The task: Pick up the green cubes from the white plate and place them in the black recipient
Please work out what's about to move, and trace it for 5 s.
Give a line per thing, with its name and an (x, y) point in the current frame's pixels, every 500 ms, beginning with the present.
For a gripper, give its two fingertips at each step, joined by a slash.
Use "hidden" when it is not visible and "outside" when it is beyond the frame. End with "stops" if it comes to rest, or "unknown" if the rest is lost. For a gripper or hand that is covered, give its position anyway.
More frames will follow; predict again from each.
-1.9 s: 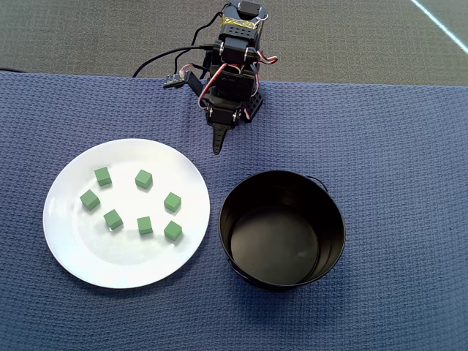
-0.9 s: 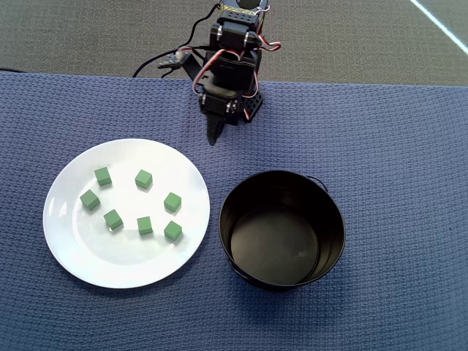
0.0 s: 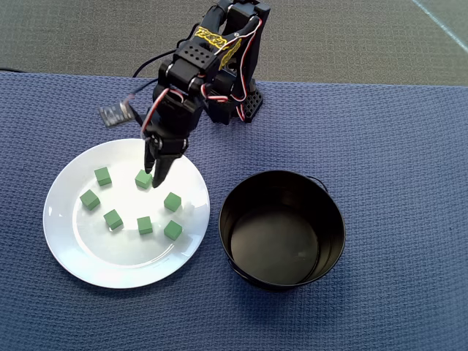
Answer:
green cube: (173, 202) (173, 202) (173, 202) (172, 202) (167, 201) (174, 184) (219, 166) (242, 200) (238, 252) stops
gripper: (148, 177)/(150, 181) (167, 177)/(182, 186) (164, 188)/(180, 197) (165, 195)/(180, 202) (159, 201)/(162, 203) (166, 188)/(168, 190) (211, 155)/(213, 157) (253, 200)/(255, 202) (243, 162)/(246, 165) (158, 156)/(158, 156) (140, 165)/(158, 174)

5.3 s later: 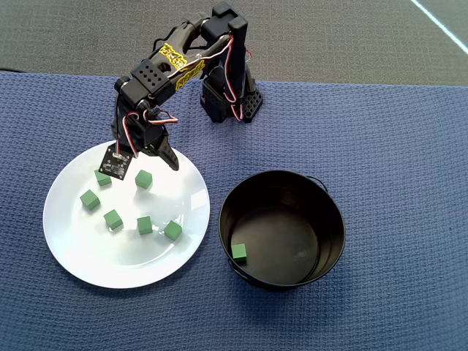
green cube: (143, 179) (143, 179) (143, 179) (143, 179) (144, 176) (144, 173) (200, 199) (256, 226) (265, 228) stops
gripper: (137, 161)/(166, 171) (128, 172)/(154, 182) (125, 177)/(148, 186) (127, 178)/(146, 185) (128, 177)/(131, 178) (142, 171)/(144, 173) (212, 187)/(213, 189) (273, 209)/(283, 224) (189, 186)/(188, 192) (155, 204)/(152, 206) (170, 204)/(167, 206)

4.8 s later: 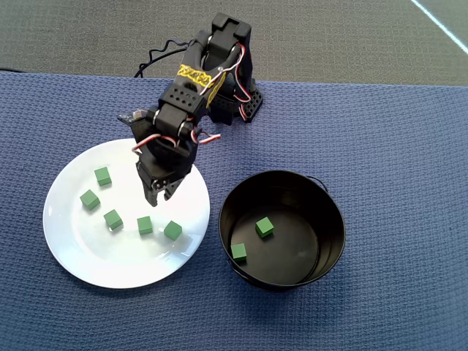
green cube: (265, 227) (265, 227) (265, 227) (265, 227) (265, 227) (265, 227) (265, 227) (265, 227) (265, 227) (256, 213) (256, 213)
green cube: (173, 230) (173, 230) (173, 230) (173, 230) (173, 231) (173, 232) (176, 210) (182, 171) (279, 214) (284, 257) (284, 257)
gripper: (165, 202)/(164, 202) (172, 214)/(166, 222) (174, 218)/(166, 233) (175, 219)/(170, 230) (173, 224)/(169, 233) (169, 226)/(168, 229) (165, 213)/(164, 215) (181, 166)/(180, 168) (274, 210)/(274, 212) (247, 192)/(246, 207) (154, 185)/(154, 185)

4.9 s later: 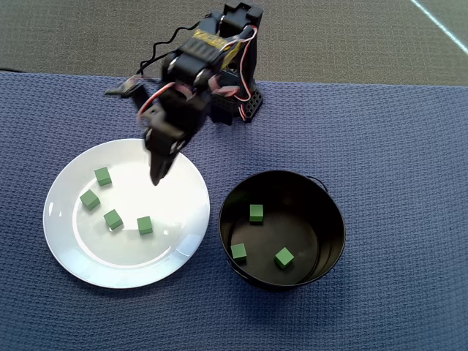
green cube: (145, 225) (145, 225) (145, 225) (145, 225) (145, 225) (142, 213) (138, 193) (160, 181) (266, 211) (260, 230) (259, 234)
gripper: (160, 180)/(160, 180) (132, 203)/(133, 208) (128, 213)/(134, 226) (143, 212)/(149, 227) (139, 219)/(142, 232) (139, 219)/(141, 229) (132, 214)/(131, 216) (159, 179)/(158, 180) (270, 206)/(270, 208) (218, 186)/(220, 199) (121, 180)/(120, 181)

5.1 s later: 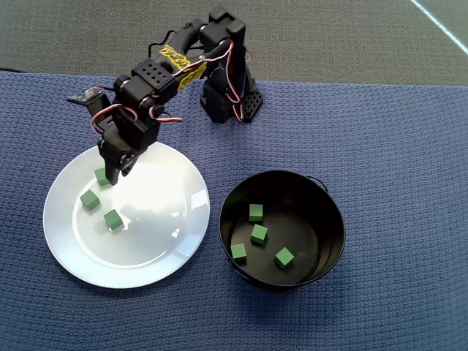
green cube: (284, 257) (284, 257) (284, 257) (284, 257) (284, 257) (284, 257) (284, 257) (284, 257) (286, 260) (291, 265) (291, 265)
green cube: (259, 234) (259, 234) (259, 234) (259, 234) (259, 234) (259, 234) (259, 234) (259, 234) (255, 232) (247, 228) (247, 228)
green cube: (113, 219) (113, 219) (113, 219) (113, 219) (113, 219) (113, 219) (107, 206) (198, 194) (266, 216) (284, 245) (284, 245)
gripper: (122, 178)/(121, 179) (122, 189)/(121, 190) (116, 200)/(99, 210) (126, 214)/(112, 227) (122, 219)/(107, 231) (120, 218)/(116, 221) (111, 205)/(108, 207) (178, 172)/(176, 174) (274, 211)/(274, 215) (202, 166)/(196, 174) (124, 176)/(124, 176)

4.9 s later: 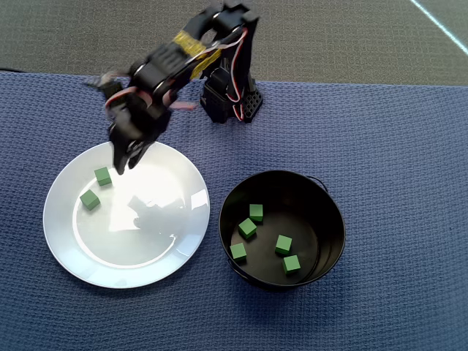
green cube: (284, 245) (284, 245) (284, 245) (284, 245) (284, 245) (284, 245) (284, 245) (284, 245) (289, 245) (295, 246) (295, 246)
green cube: (103, 176) (103, 176) (103, 176) (103, 175) (103, 173) (103, 171) (154, 187) (238, 216) (265, 238) (257, 249) (257, 249)
gripper: (129, 170)/(128, 170) (124, 184)/(120, 196) (120, 169)/(129, 181) (114, 165)/(122, 177) (99, 168)/(106, 181) (92, 172)/(93, 174) (119, 150)/(118, 152) (259, 209)/(260, 211) (196, 174)/(192, 182) (99, 178)/(99, 178) (93, 194)/(77, 205)

